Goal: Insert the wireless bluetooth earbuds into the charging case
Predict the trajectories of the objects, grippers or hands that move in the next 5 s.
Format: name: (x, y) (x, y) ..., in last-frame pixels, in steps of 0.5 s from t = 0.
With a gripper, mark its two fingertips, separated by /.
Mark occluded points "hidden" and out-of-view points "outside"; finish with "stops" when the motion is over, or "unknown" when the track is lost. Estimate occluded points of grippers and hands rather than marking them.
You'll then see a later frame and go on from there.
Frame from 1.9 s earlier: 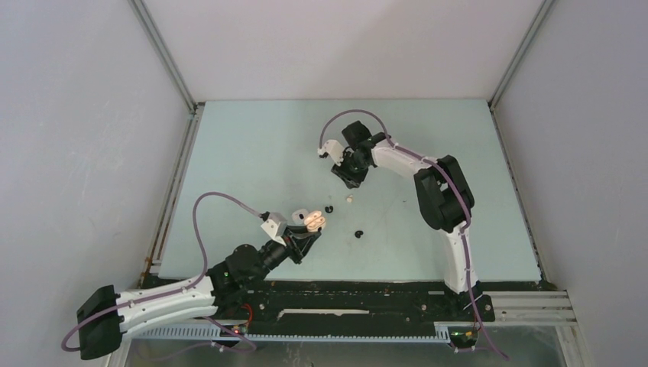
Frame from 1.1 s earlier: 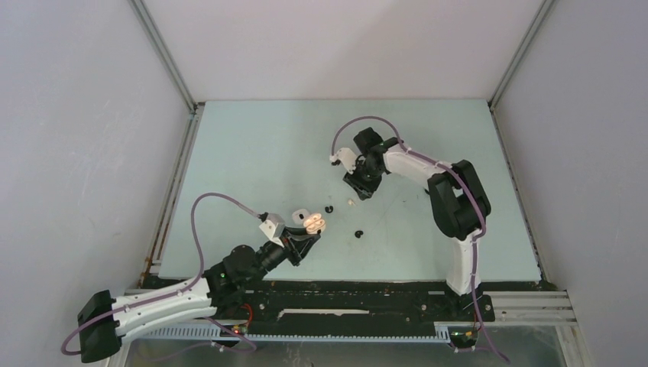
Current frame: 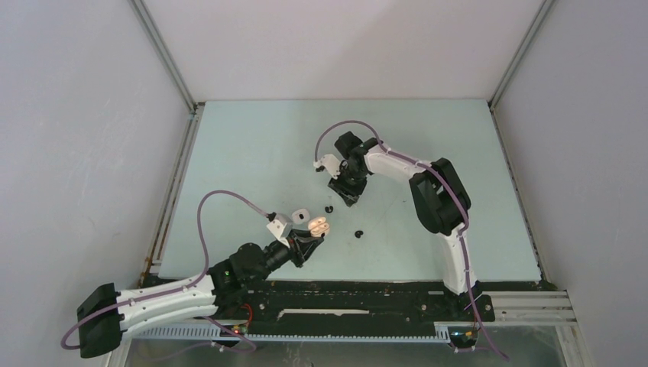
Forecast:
beige charging case: (319, 226) (319, 226) (320, 227) (322, 227) (332, 217) (342, 206) (345, 199) stops
beige earbud: hidden hidden hidden hidden (355, 190) (353, 190) (350, 190) (347, 191) stops
robot's left gripper: (319, 234)/(322, 236) (319, 234)/(322, 237) (320, 234)/(323, 237) (321, 235)/(324, 238) (333, 225)/(336, 228) (350, 211)/(353, 214) (348, 206)/(351, 209) stops
robot's right gripper: (348, 205)/(352, 198) (345, 206)/(348, 200) (347, 204)/(348, 201) (354, 201)/(356, 198) (356, 185)/(357, 182) (351, 188)/(353, 184) (349, 189)/(350, 185) (347, 188)/(349, 184) (343, 193)/(344, 189) stops

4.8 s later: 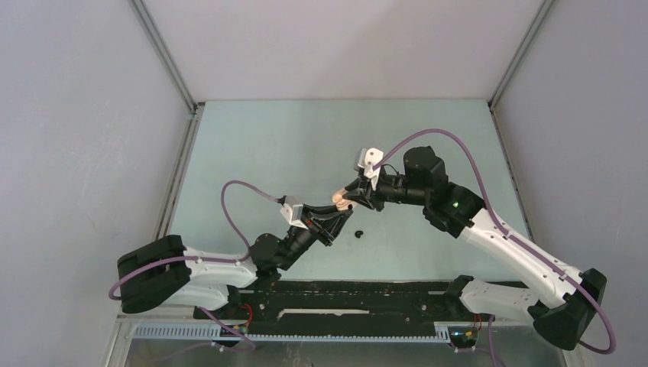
beige charging case: (344, 200) (344, 199) (343, 199) (343, 200) (343, 200) (347, 212) (351, 228) (354, 240) (351, 241) stops
beige earbud: (343, 196) (345, 193) (345, 193) (345, 194) (344, 195) (348, 208) (352, 224) (355, 236) (352, 238) stops
robot's left gripper: (348, 206)/(351, 208) (348, 206)/(351, 208) (346, 206)/(349, 209) (346, 206)/(349, 208) (347, 206)/(350, 209) (349, 210)/(352, 213) (353, 236)/(355, 240) (352, 248)/(353, 253) (349, 250)/(350, 255) stops
robot's right gripper: (343, 193)/(344, 189) (346, 190)/(347, 186) (345, 192)/(347, 187) (345, 192)/(346, 187) (343, 197)/(350, 180) (356, 193)/(364, 171) (381, 209)/(385, 194) (393, 186)/(397, 181) (398, 169)/(402, 167) (391, 164)/(398, 160) (394, 173)/(400, 169)

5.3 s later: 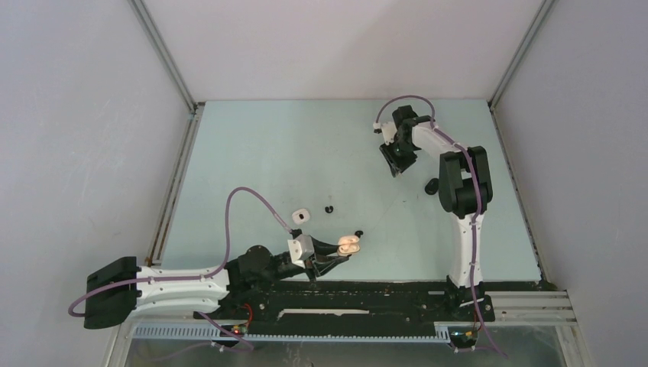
beige charging case: (348, 244) (348, 245) (349, 246) (348, 242) (355, 229) (367, 216) (374, 213) stops
beige earbud: (349, 241) (349, 242) (350, 243) (349, 239) (356, 226) (368, 213) hidden hidden hidden hidden hidden
beige earbud: (398, 171) (398, 171) (398, 171) (387, 179) (372, 195) (367, 203) (366, 206) stops
robot's left gripper: (347, 251)/(348, 255) (347, 251)/(348, 256) (347, 252)/(348, 257) (346, 249)/(348, 254) (350, 237)/(352, 241) (371, 221)/(373, 225) (376, 218)/(378, 221) stops
robot's right gripper: (394, 175)/(399, 172) (393, 175)/(398, 172) (395, 174)/(398, 172) (388, 179)/(390, 178) (372, 186)/(372, 184) (365, 203)/(365, 199) (365, 205)/(365, 202) stops

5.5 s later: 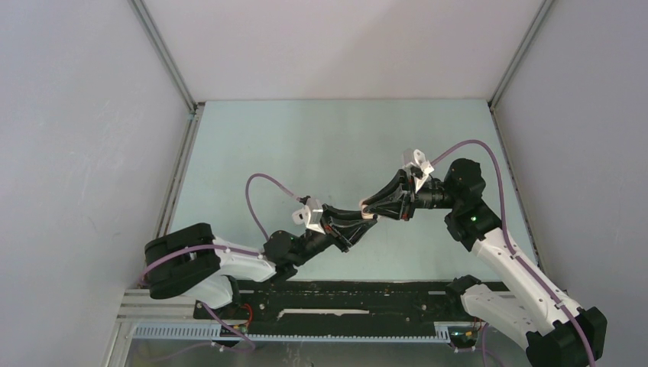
beige charging case: (369, 210) (368, 209) (368, 208) (365, 215) (362, 223) (362, 229) (361, 230) (356, 223) (349, 208) (359, 204) (356, 208)
beige earbud: hidden hidden (368, 205) (366, 212) (363, 220) (363, 226) (363, 229) hidden hidden hidden hidden
beige earbud: (362, 207) (363, 208) (364, 210) (363, 218) (361, 226) (361, 232) (361, 235) hidden hidden hidden hidden
robot's left gripper: (373, 214)/(376, 218) (372, 214)/(374, 218) (371, 214)/(374, 218) (371, 218)/(373, 222) (360, 231)/(362, 235) (358, 239)/(360, 243) (363, 233)/(365, 237) (354, 229)/(357, 232) (347, 213)/(350, 214) (360, 210)/(363, 210) (353, 215)/(359, 215)
robot's right gripper: (363, 207)/(363, 203) (364, 207)/(364, 202) (366, 212)/(365, 200) (380, 215)/(378, 186) (380, 224)/(378, 195) (375, 244)/(369, 214) (373, 252)/(365, 223) (373, 229)/(375, 201) (374, 213)/(384, 188) (379, 206)/(391, 182) (380, 204)/(394, 181)

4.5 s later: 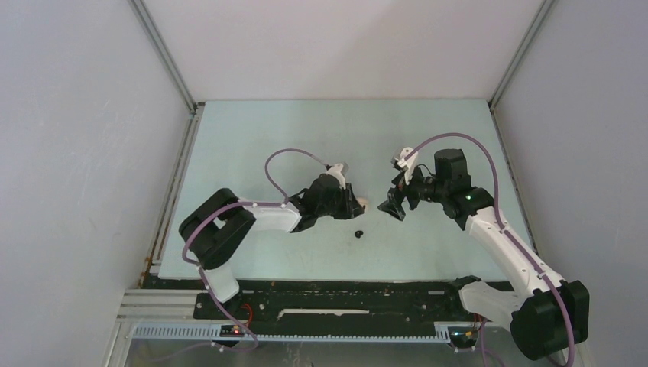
black charging case: hidden hidden hidden (432, 187) (432, 187) (444, 187) (441, 186) (422, 170) (395, 182) (377, 200) (370, 210)
robot's left gripper: (360, 210)/(363, 210) (353, 215)/(359, 215) (338, 218)/(350, 219) (357, 243)/(371, 253) (356, 247)/(378, 263) (360, 246)/(380, 258) (357, 247)/(376, 259) (350, 232)/(367, 237) (342, 215)/(356, 216) (358, 215)/(366, 214) (363, 212)/(369, 211)
robot's right gripper: (379, 206)/(391, 182) (380, 204)/(394, 181) (395, 195)/(414, 178) (422, 185)/(449, 178) (426, 178)/(449, 176) (437, 189)/(453, 189) (436, 190)/(448, 189) (432, 178)/(442, 176) (389, 202)/(395, 194) (376, 213)/(379, 202) (374, 220)/(376, 209)

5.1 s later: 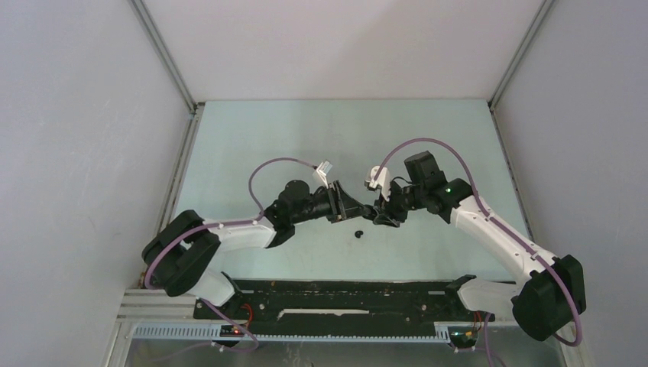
black charging case: (370, 212) (368, 217) (363, 230) (364, 240) stops
robot's left gripper: (364, 211)/(369, 210) (367, 212)/(370, 211) (359, 226)/(362, 226) (360, 239)/(361, 243) (360, 238)/(361, 243) (362, 240)/(364, 245) (366, 243)/(369, 250) stops
robot's right gripper: (374, 220)/(376, 209) (374, 221)/(376, 209) (375, 231)/(376, 213) (376, 241)/(374, 230) (374, 248)/(371, 238) (375, 244)/(373, 239) stops

